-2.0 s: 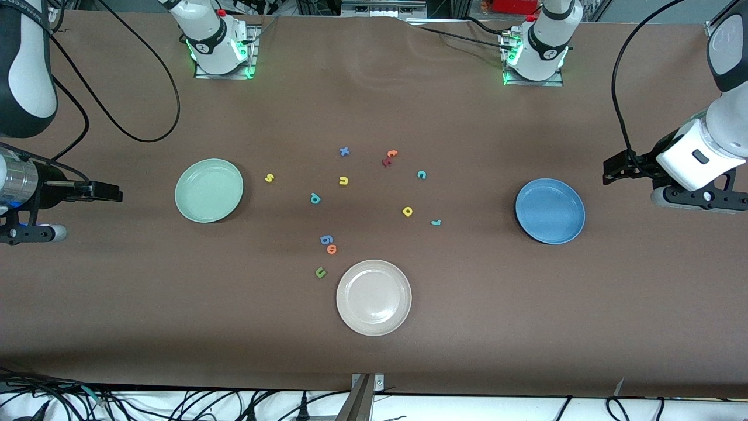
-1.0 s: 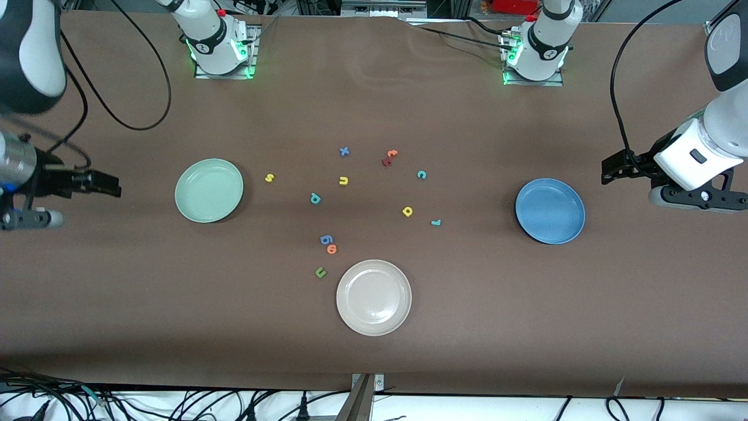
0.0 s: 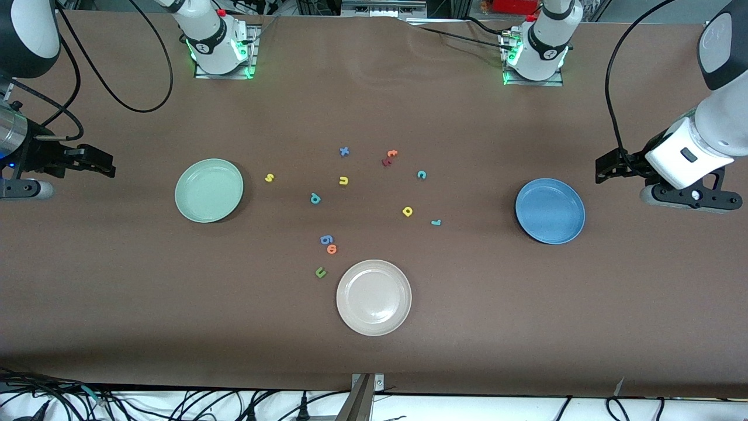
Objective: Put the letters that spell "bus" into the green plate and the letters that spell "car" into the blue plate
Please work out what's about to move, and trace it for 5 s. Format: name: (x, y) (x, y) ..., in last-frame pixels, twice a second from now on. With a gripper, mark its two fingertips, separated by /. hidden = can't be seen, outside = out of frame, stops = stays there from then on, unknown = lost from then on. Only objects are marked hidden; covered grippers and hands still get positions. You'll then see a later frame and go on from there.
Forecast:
robot's left gripper: (598, 178)/(644, 184) (599, 178)/(645, 184) (599, 178)/(645, 184) (599, 179)/(645, 185) (597, 180)/(642, 186) (595, 180)/(640, 186) (596, 180)/(641, 186) (597, 181)/(642, 187) (595, 181)/(641, 187) (585, 182)/(629, 189) (533, 180)/(570, 189)
robot's right gripper: (67, 174)/(113, 173) (68, 174)/(113, 173) (68, 174)/(113, 173) (68, 174)/(113, 173) (68, 174)/(113, 173) (68, 174)/(113, 173) (68, 174)/(113, 173) (116, 173)/(160, 176) (194, 172)/(234, 180) (269, 162)/(302, 175) (308, 162)/(338, 172)

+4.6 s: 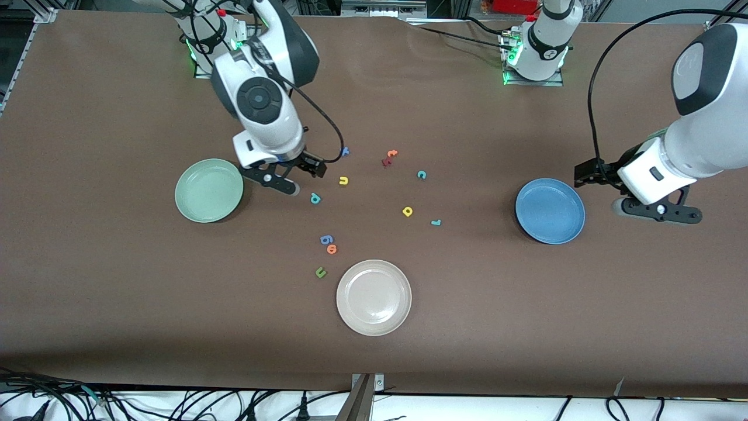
robot's left gripper: (577, 182)/(619, 189) (516, 180)/(553, 191) (452, 192)/(487, 199) (437, 210)/(471, 214) (434, 221)/(465, 224) (427, 215)/(457, 217) (426, 214)/(455, 216) (423, 215)/(451, 216) (425, 216)/(444, 217) (431, 218)/(438, 218) (433, 218)/(436, 218)
robot's right gripper: (282, 160)/(314, 173) (315, 165)/(344, 174) (325, 173)/(352, 180) (331, 176)/(352, 181) (332, 178)/(353, 183) (335, 180)/(351, 184) (339, 182)/(347, 184) (306, 177)/(314, 180) (223, 183)/(233, 185) (185, 191)/(194, 192) (189, 191)/(197, 192)

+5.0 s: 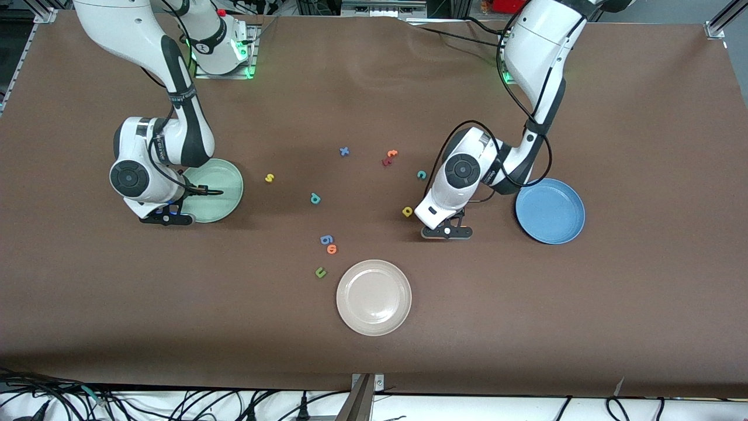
robot's left gripper: (433, 218)/(436, 218) (433, 218)/(436, 218) (434, 219)/(437, 219) (452, 223)/(455, 223) (510, 228)/(514, 229) (546, 217)/(549, 218) (555, 210)/(561, 212) (524, 204)/(551, 212) (447, 191)/(480, 195) (403, 196)/(435, 198) (397, 206)/(427, 206)
robot's right gripper: (189, 191)/(197, 192) (182, 188)/(210, 190) (224, 173)/(254, 182) (243, 170)/(268, 184) (248, 170)/(270, 185) (258, 172)/(278, 187) (265, 171)/(282, 185) (267, 171)/(284, 184) (262, 171)/(279, 183) (261, 173)/(276, 184) (266, 177)/(272, 181)

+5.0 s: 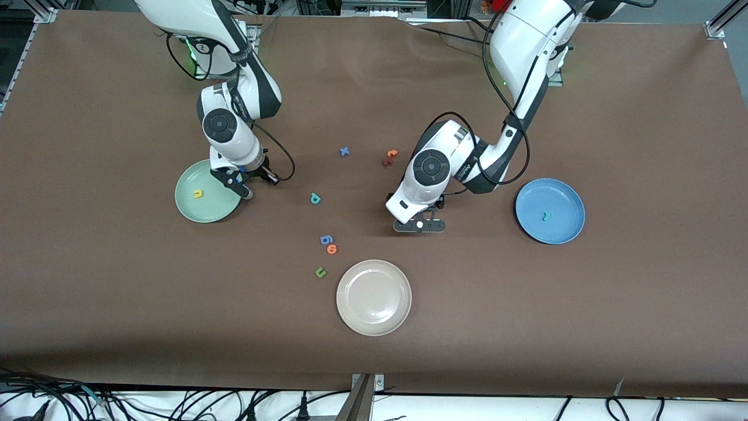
robot's left gripper: (397, 206)/(427, 206) (390, 210)/(418, 211) (391, 211)/(418, 212) (395, 212)/(411, 213) (398, 212)/(407, 213) (418, 218)/(428, 220) (469, 221)/(480, 223) (541, 220)/(551, 224) (539, 205)/(557, 211) (481, 194)/(511, 202) (425, 169)/(454, 174)
robot's right gripper: (266, 177)/(272, 181) (267, 176)/(272, 179) (235, 168)/(241, 172) (203, 175)/(210, 178) (197, 178)/(210, 183) (199, 173)/(229, 187) (261, 172)/(286, 191) (297, 184)/(317, 204) (303, 187)/(323, 205) (305, 189)/(322, 205) (311, 194)/(320, 203)

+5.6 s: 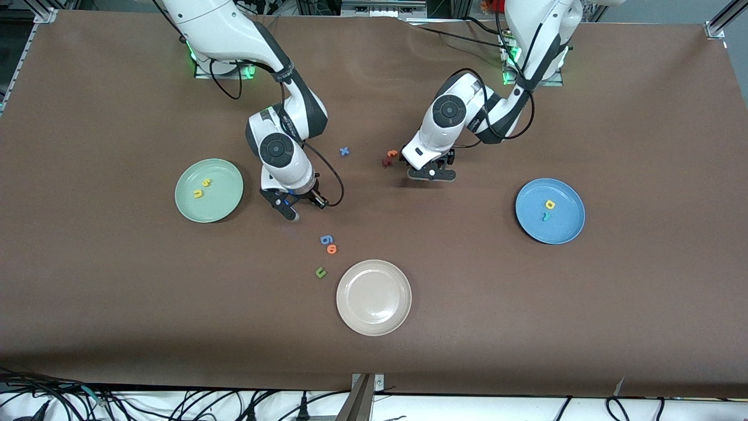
robot's left gripper: (409, 162)/(437, 164) (410, 165)/(438, 167) (412, 167)/(437, 168) (414, 171)/(435, 171) (415, 171)/(429, 171) (417, 172)/(426, 172) (424, 175)/(432, 175) (479, 191)/(488, 193) (531, 201)/(540, 205) (544, 203)/(559, 210) (555, 198)/(589, 211)
robot's right gripper: (312, 196)/(319, 203) (277, 190)/(286, 198) (216, 188)/(227, 193) (219, 184)/(229, 188) (214, 182)/(230, 188) (191, 175)/(221, 187) (151, 168)/(186, 180) (117, 163)/(156, 172) (110, 165)/(151, 169) (108, 165)/(150, 169) (85, 168)/(128, 171)

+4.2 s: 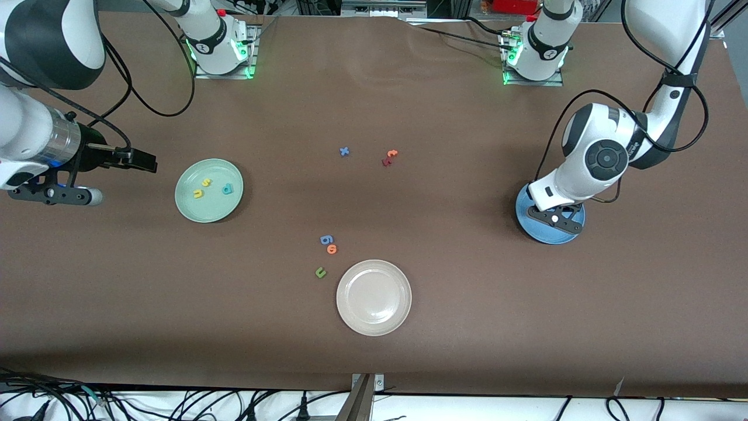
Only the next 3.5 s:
robot's left gripper: (539, 203)/(548, 206) (545, 203)/(569, 213) (572, 190)/(609, 202) (619, 181)/(663, 192) (612, 181)/(658, 186) (617, 173)/(665, 176) stops
robot's right gripper: (112, 164)/(154, 168) (103, 168)/(144, 172) (80, 166)/(123, 168) (90, 166)/(132, 167) (88, 167)/(131, 168) (83, 167)/(127, 169) stops

